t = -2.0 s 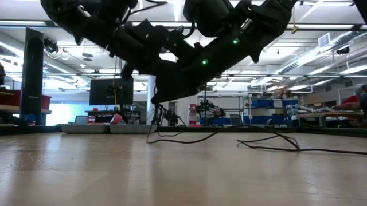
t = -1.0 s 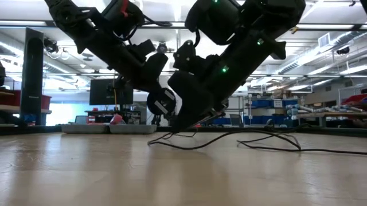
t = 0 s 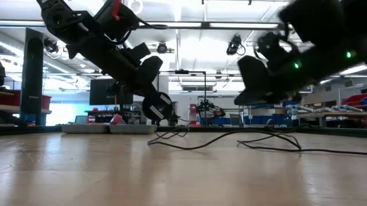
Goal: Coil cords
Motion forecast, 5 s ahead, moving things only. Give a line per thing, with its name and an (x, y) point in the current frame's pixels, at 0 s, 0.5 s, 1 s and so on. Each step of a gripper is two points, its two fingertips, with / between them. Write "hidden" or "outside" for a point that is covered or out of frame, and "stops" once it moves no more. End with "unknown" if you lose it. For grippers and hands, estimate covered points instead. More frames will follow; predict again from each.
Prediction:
black spool with white labels: (157, 106) (165, 96) (166, 93) (169, 90) (170, 88) (172, 87) (165, 102) (162, 102) (162, 88) (161, 83) (164, 77)
thin black cord: (229, 138) (229, 137) (229, 137) (229, 137) (229, 137) (226, 137) (224, 136) (225, 135) (231, 135) (236, 134) (237, 133)
robot's left gripper: (160, 97)/(160, 97) (166, 87)/(166, 87) (169, 82)/(169, 82) (169, 81)/(169, 81) (170, 79)/(170, 79) (173, 76)/(173, 76) (166, 96)/(166, 96) (167, 97)/(167, 97) (166, 79)/(166, 79) (163, 75)/(163, 75) (166, 70)/(166, 70)
robot's right gripper: (234, 102)/(237, 103) (212, 99)/(213, 101) (193, 103)/(198, 109) (183, 109)/(190, 116) (185, 107)/(185, 107) (159, 116)/(159, 116) (151, 79)/(151, 79) (180, 90)/(180, 90) (188, 111)/(190, 112) (220, 106)/(221, 106) (194, 97)/(197, 99)

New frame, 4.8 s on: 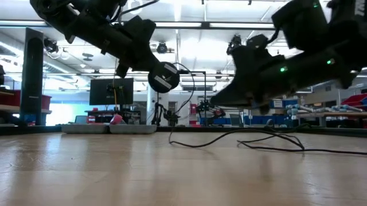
black spool with white labels: (164, 77) (164, 78) (165, 76) (162, 75) (160, 75) (159, 77) (160, 75) (162, 75) (158, 84) (153, 91) (149, 97)
robot's left gripper: (166, 70)/(166, 70) (166, 70)/(166, 70) (167, 68)/(167, 68) (167, 68)/(167, 68) (168, 66)/(168, 66) (167, 69)/(167, 69) (166, 72)/(166, 72) (169, 64)/(169, 64) (165, 82)/(165, 82) (164, 87)/(164, 87) (158, 92)/(158, 92)
robot's right gripper: (209, 101)/(210, 102) (193, 94)/(199, 97) (186, 92)/(190, 94) (186, 96)/(186, 97) (160, 112)/(160, 112) (167, 115)/(167, 115) (172, 120)/(172, 120) (150, 103)/(150, 103) (145, 90)/(145, 90) (143, 81)/(143, 81) (144, 85)/(147, 88)

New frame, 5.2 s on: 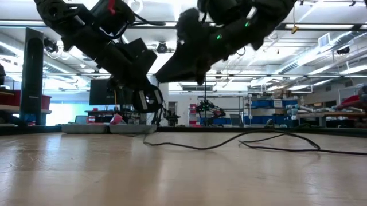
black spool with white labels: (147, 99) (145, 100) (149, 95) (154, 90) (156, 87) (158, 84) (161, 80) (159, 81) (160, 84) (162, 88) (163, 92)
robot's left gripper: (156, 93)/(156, 93) (152, 96)/(152, 96) (158, 89)/(158, 89) (160, 86)/(160, 86) (161, 83)/(161, 83) (163, 81)/(163, 81) (169, 75)/(169, 75) (169, 72)/(169, 72) (170, 86)/(170, 86) (169, 91)/(169, 91) (173, 89)/(173, 89)
robot's right gripper: (158, 75)/(160, 79) (229, 77)/(230, 77) (232, 88)/(233, 91) (176, 110)/(184, 115) (169, 112)/(177, 117) (174, 123)/(175, 123) (157, 128)/(157, 128) (145, 117)/(145, 117) (138, 108)/(138, 108) (151, 85)/(151, 85) (152, 74)/(153, 74)

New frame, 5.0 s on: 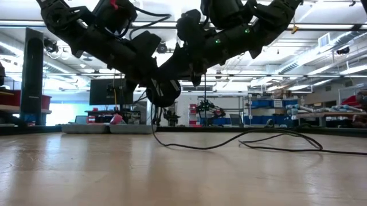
black spool with white labels: (163, 92) (169, 84) (171, 81) (171, 80) (166, 89) (157, 99) (143, 96) (144, 89) (145, 85) (146, 80) (147, 75)
thin black cord: (234, 134) (236, 133) (237, 133) (239, 133) (240, 134) (244, 134) (242, 136) (243, 136) stops
robot's left gripper: (173, 89)/(173, 89) (179, 79)/(179, 79) (180, 75)/(180, 75) (179, 74)/(179, 74) (174, 86)/(174, 86) (166, 93)/(166, 93) (150, 90)/(150, 90) (151, 82)/(151, 82) (152, 77)/(152, 77) (153, 70)/(153, 70) (153, 67)/(153, 67)
robot's right gripper: (152, 74)/(153, 74) (149, 69)/(149, 69) (150, 72)/(150, 72) (152, 76)/(153, 76) (154, 78)/(155, 78) (167, 93)/(170, 96) (218, 88)/(220, 88) (198, 88)/(201, 92) (172, 83)/(174, 89) (163, 81)/(164, 87) (158, 71)/(158, 75)

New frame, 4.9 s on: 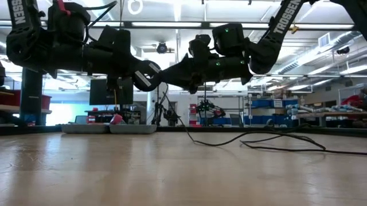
black spool with white labels: (147, 76) (148, 75) (148, 80) (150, 85) (151, 89) (153, 97) (153, 95) (152, 85) (152, 82) (152, 83) (154, 86)
thin black cord: (245, 134) (245, 134) (245, 135) (246, 135) (247, 136) (251, 137) stops
robot's left gripper: (153, 68)/(153, 68) (156, 66)/(156, 66) (156, 68)/(157, 66) (151, 68)/(153, 64) (143, 85)/(145, 82) (144, 87)/(146, 84) (144, 85)/(145, 82) (143, 87)/(144, 83) (143, 86)/(144, 82) (149, 82)/(149, 79) (151, 83)/(151, 82)
robot's right gripper: (159, 74)/(160, 79) (157, 74)/(157, 74) (157, 77)/(157, 77) (159, 83)/(159, 83) (160, 86)/(160, 86) (161, 90)/(161, 90) (161, 90)/(161, 90) (160, 80)/(160, 80) stops

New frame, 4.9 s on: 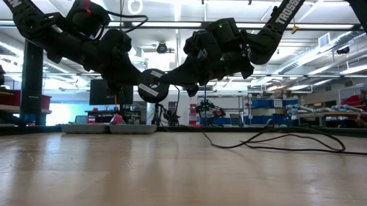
black spool with white labels: (154, 86) (154, 88) (150, 91) (141, 87) (141, 79) (143, 76) (145, 68) (147, 59) (148, 58) (144, 70) (139, 83)
robot's left gripper: (150, 83)/(151, 83) (150, 83)/(150, 83) (144, 91)/(144, 91) (133, 87)/(133, 87) (135, 76)/(135, 76) (136, 74)/(136, 74) (139, 64)/(139, 64) (140, 58)/(140, 58) (141, 57)/(141, 57) (140, 59)/(140, 59) (131, 82)/(131, 82)
robot's right gripper: (161, 77)/(161, 77) (162, 77)/(162, 79) (184, 80)/(184, 84) (216, 87)/(217, 89) (177, 94)/(178, 96) (149, 104)/(154, 108) (154, 106)/(161, 113) (150, 94)/(154, 100) (148, 100)/(149, 101) (137, 112)/(137, 112) (134, 111)/(134, 111)

